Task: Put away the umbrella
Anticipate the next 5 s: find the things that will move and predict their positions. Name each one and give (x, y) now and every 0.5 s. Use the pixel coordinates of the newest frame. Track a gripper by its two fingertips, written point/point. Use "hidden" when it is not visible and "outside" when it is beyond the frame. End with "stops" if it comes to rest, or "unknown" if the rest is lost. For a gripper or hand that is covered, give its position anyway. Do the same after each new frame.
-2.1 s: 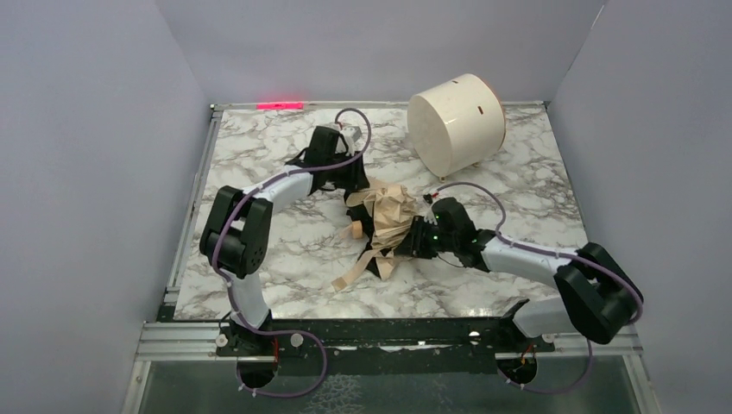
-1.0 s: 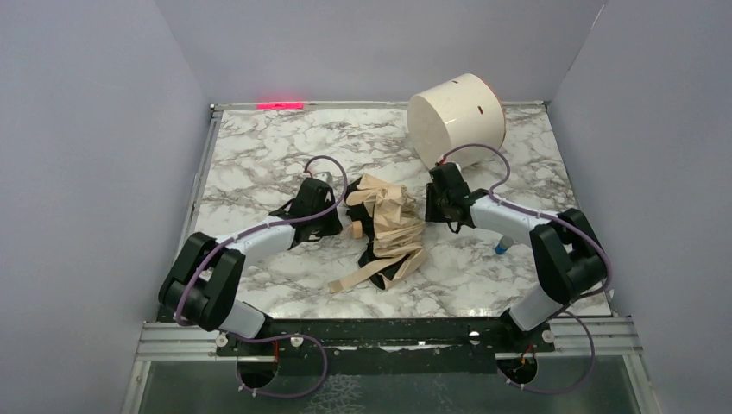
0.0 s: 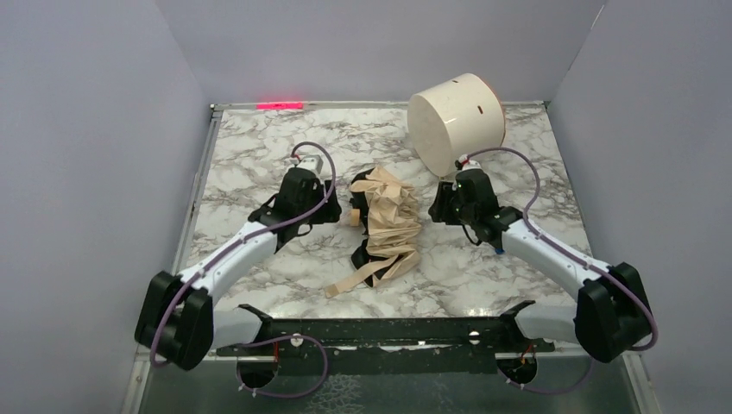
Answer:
robot's left gripper: (321, 210)/(341, 210) (352, 265)/(373, 274) (355, 272)/(374, 284) (361, 276)/(363, 277) (359, 266)/(372, 274) (353, 271)/(368, 280) (355, 269)/(363, 274) (362, 266)/(362, 266) (369, 256)/(369, 256) (377, 253)/(377, 253) (380, 246)/(380, 246)
robot's right gripper: (430, 211)/(445, 211) (429, 228)/(446, 228) (428, 232)/(443, 232) (426, 233)/(441, 233) (425, 231)/(440, 231) (425, 234)/(440, 234) (425, 237)/(440, 237) (425, 238)/(440, 239) (423, 234)/(439, 233) (403, 251)/(417, 242) (402, 245)/(412, 229)

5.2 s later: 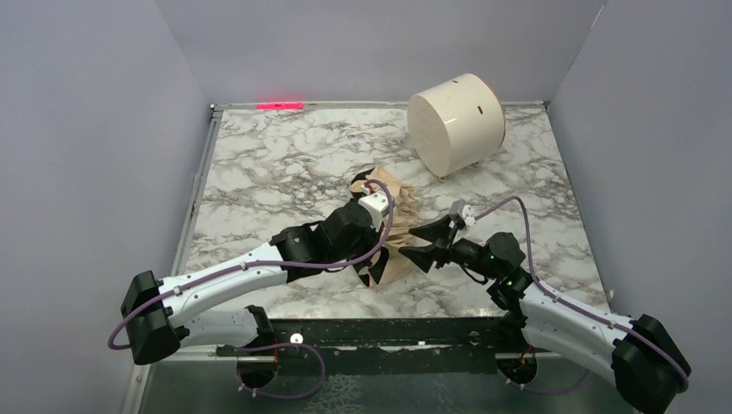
robot's left gripper: (380, 246)/(380, 246) (377, 248)/(377, 248) (378, 247)/(378, 247) (369, 239)/(381, 248) (341, 233)/(366, 242) (318, 202)/(349, 211) (334, 210)/(360, 221) (332, 234)/(354, 239) (351, 279)/(365, 283) (366, 287)/(372, 288) (366, 280)/(375, 282)
robot's right gripper: (399, 248)/(408, 231) (384, 254)/(388, 236) (378, 245)/(380, 234) (379, 233)/(379, 232) (382, 225)/(382, 225) (386, 252)/(386, 251) (391, 269)/(391, 269) (394, 289)/(394, 289) (391, 275)/(391, 275) stops

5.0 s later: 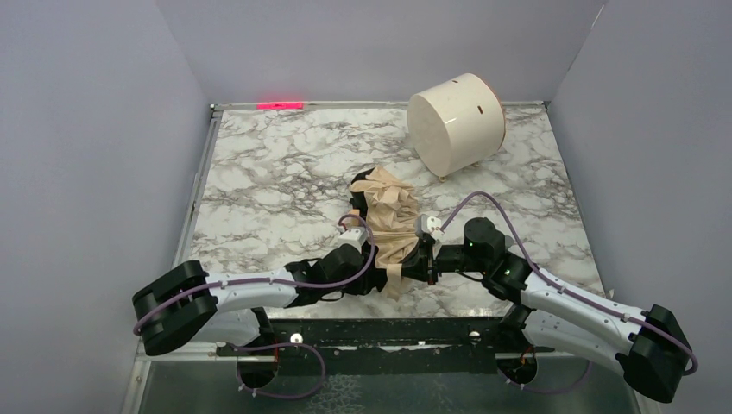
beige and black folding umbrella: (388, 229) (387, 225) (384, 230) (383, 233) (383, 233) (383, 233) (381, 233) (377, 226) stops
robot's left gripper: (365, 280)/(375, 282) (356, 255)/(356, 255) (348, 240)/(354, 241) (350, 224)/(370, 230) (369, 237)/(380, 241) (374, 231)/(377, 232) (371, 231)/(373, 232) (370, 226)/(372, 227) (368, 225)/(370, 226) (358, 224)/(371, 229) (345, 212)/(369, 219)
robot's right gripper: (391, 271)/(391, 271) (390, 277)/(390, 277) (382, 306)/(382, 306) (386, 319)/(386, 319) (388, 321)/(388, 320) (388, 326)/(388, 325) (384, 334)/(384, 334) (382, 328)/(381, 319) (389, 299)/(390, 285) (392, 259)/(404, 245) (391, 243)/(398, 238)

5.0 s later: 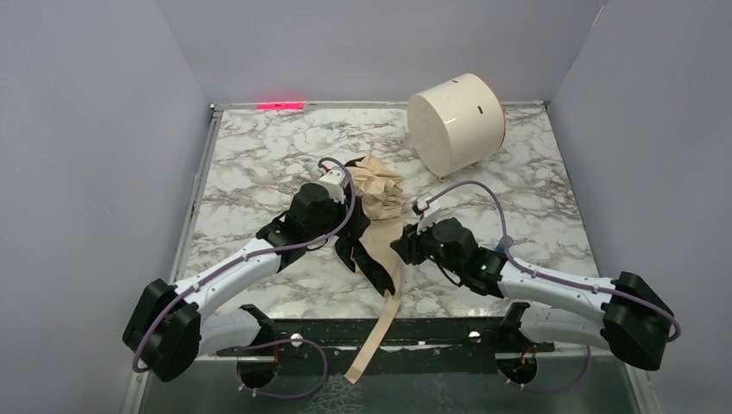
robot's left gripper: (347, 213)/(369, 220) (339, 209)/(362, 214) (350, 201)/(366, 204) (371, 197)/(372, 198) (369, 216)/(369, 216) (371, 252)/(373, 254) (369, 263)/(380, 270) (370, 261)/(374, 263) (371, 260)/(371, 260) (367, 253)/(367, 253) (364, 250)/(364, 250)
robot's right gripper: (392, 242)/(400, 237) (384, 260)/(386, 259) (377, 270)/(378, 269) (376, 272)/(377, 271) (373, 271)/(374, 270) (376, 257)/(380, 254) (393, 245)/(403, 243) (384, 242)/(397, 240) (381, 241)/(387, 241) (390, 231)/(391, 231) (390, 219)/(391, 218)

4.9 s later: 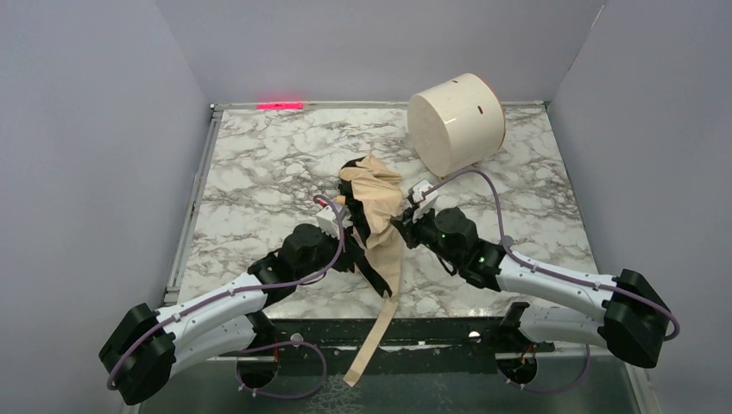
robot's left gripper: (364, 250)/(364, 250) (360, 240)/(375, 249) (361, 237)/(375, 248) (362, 240)/(378, 243) (367, 238)/(379, 240) (378, 232)/(378, 232) (389, 243)/(389, 243) (378, 284)/(378, 284) (375, 294)/(376, 295) (369, 295)/(376, 299) (353, 241)/(372, 246)
robot's right gripper: (392, 218)/(392, 218) (385, 224)/(386, 223) (389, 221)/(389, 221) (388, 222)/(389, 221) (388, 222)/(389, 221) (396, 222)/(404, 219) (410, 218)/(419, 216) (405, 223)/(415, 220) (379, 246)/(383, 243) (376, 261)/(378, 259) (378, 265)/(380, 263)

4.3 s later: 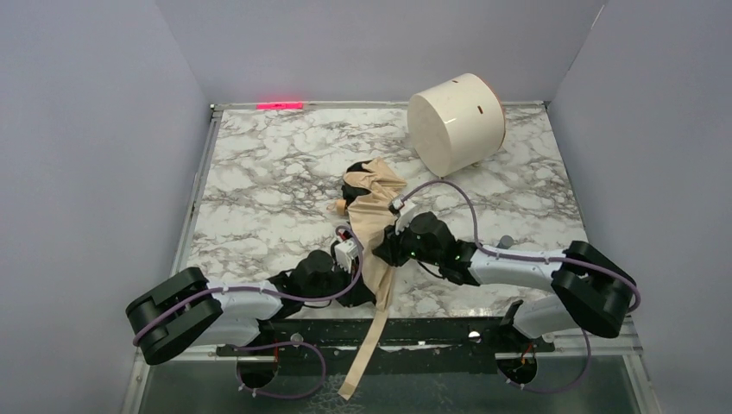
robot's left gripper: (374, 295)/(376, 296) (365, 274)/(378, 281) (345, 197)/(365, 194) (358, 188)/(374, 185) (355, 196)/(371, 193) (363, 196)/(363, 196) (380, 176)/(380, 176) (343, 187)/(365, 186) (333, 182)/(359, 174) (344, 186)/(363, 180) (352, 188)/(358, 186)
robot's right gripper: (373, 251)/(376, 249) (377, 263)/(380, 262) stops

